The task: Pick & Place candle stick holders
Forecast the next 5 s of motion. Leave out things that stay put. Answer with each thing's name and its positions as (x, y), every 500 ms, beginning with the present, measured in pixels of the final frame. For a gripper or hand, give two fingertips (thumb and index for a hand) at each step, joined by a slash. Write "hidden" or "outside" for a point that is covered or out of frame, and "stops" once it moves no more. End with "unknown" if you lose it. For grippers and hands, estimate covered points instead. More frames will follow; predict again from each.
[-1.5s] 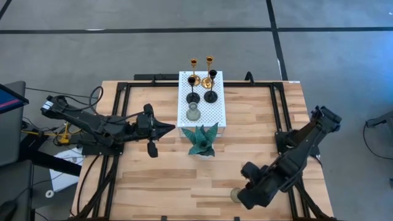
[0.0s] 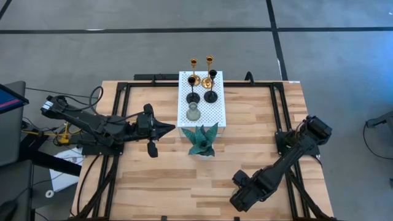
green glass candle holder: hidden hidden hidden (224, 129) (218, 107) (212, 104) (209, 105) (208, 107) (208, 109) (209, 111) (212, 113)
right gripper: (241, 196)/(237, 192) (244, 184)/(240, 180) (247, 173)/(244, 168) (232, 127)/(228, 122) (222, 106)/(219, 101) (216, 102)/(212, 98) (213, 102)/(208, 98) (212, 104)/(208, 100) (212, 107)/(208, 103) (213, 109)/(208, 105) (215, 110)/(210, 107)

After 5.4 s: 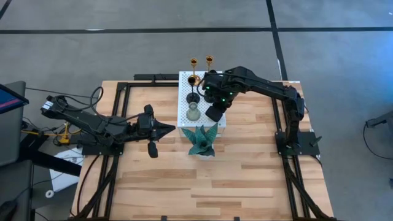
left gripper: (176, 128)/(176, 126) (176, 128)/(176, 126) (176, 128)/(176, 126) (176, 128)/(176, 126) (176, 128)/(176, 126) (176, 128)/(176, 126) (176, 128)/(176, 126) (174, 129)/(174, 127) (167, 131)/(167, 129) (164, 133)/(164, 131) (165, 134)/(165, 133)
right gripper: (215, 111)/(210, 107) (215, 110)/(209, 107) (216, 110)/(208, 106) (218, 110)/(207, 104) (219, 108)/(206, 101) (219, 105)/(205, 99) (220, 103)/(206, 98) (222, 102)/(213, 98) (230, 103)/(230, 101) (243, 101)/(243, 99) (249, 105)/(249, 104)

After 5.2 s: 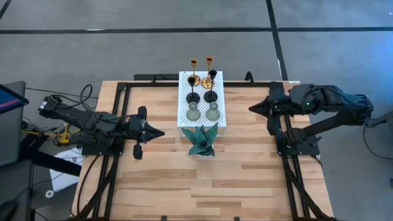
right gripper: (249, 109)/(249, 108) (255, 114)/(255, 113) (261, 120)/(261, 118) (267, 125)/(267, 123) (259, 130)/(259, 129) (251, 135)/(251, 134) (248, 137)/(248, 136) stops

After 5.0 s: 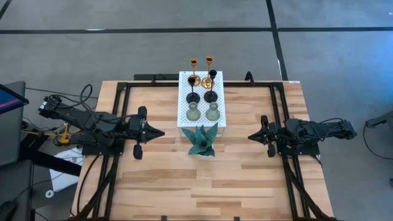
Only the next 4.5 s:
human hand: outside outside outside outside outside outside (386, 196)/(383, 201) (341, 159)/(340, 163) (293, 108)/(294, 112) (255, 67)/(257, 71)

